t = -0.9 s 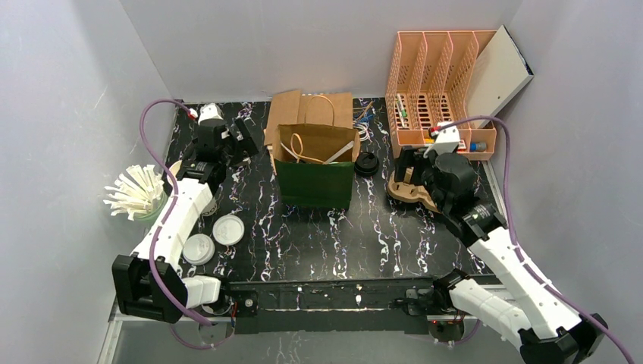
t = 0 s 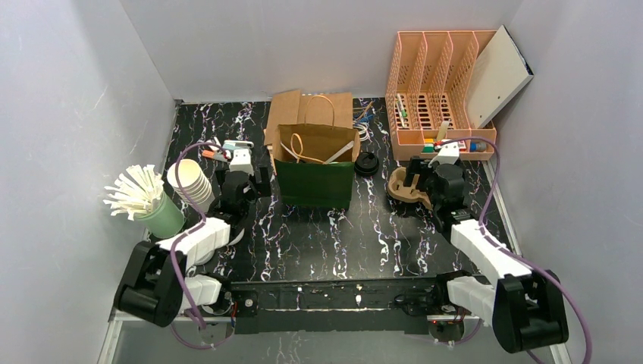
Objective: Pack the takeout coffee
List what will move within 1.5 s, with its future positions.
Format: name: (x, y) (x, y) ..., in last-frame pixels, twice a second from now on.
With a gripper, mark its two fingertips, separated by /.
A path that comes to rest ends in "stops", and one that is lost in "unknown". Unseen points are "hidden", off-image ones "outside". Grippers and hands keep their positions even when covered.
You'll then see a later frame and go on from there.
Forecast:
left gripper: (221, 172)/(264, 169) (223, 182)/(264, 182) (215, 184)/(254, 181) (213, 185)/(252, 182)
right gripper: (414, 160)/(455, 167) (415, 167)/(455, 172) (417, 165)/(456, 172) (413, 174)/(452, 175)

